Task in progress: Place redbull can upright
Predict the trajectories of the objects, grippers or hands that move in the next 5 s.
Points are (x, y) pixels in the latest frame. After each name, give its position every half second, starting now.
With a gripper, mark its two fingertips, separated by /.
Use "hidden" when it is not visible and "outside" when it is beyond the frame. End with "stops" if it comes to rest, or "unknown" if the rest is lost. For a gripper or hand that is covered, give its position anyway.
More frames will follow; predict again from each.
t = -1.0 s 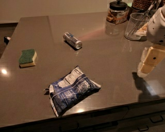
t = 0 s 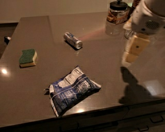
silver and blue Red Bull can: (73, 40) (73, 40) (73, 40) (73, 40) (73, 40) (73, 40) (73, 40) (73, 40) (73, 40) (72, 40) (67, 36)
robot gripper with yellow fingers: (125, 65)/(124, 28) (106, 57)/(113, 27) (87, 48)/(102, 26) (73, 42)/(93, 25) (66, 39)/(89, 26) (62, 41)/(84, 28) (57, 43)/(80, 30) (58, 43)/(79, 30) (61, 44)/(78, 33) (62, 41)/(71, 34) (59, 35)/(66, 29)

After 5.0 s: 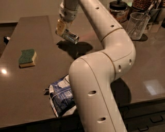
silver and blue Red Bull can: (67, 36) (67, 28) (69, 22) (68, 20) (68, 21) (67, 24) (66, 26) (66, 29) (66, 32) (66, 33) (66, 34)
robot gripper with yellow fingers: (59, 35)/(66, 29) (59, 27)/(65, 22) (61, 21)/(66, 16) (62, 17)/(65, 13) (62, 18)/(65, 13) (61, 21)/(65, 15) (61, 24)/(65, 17) (61, 27)/(65, 20) (61, 30)/(65, 23) (61, 30)/(65, 24) (62, 31)/(66, 25)

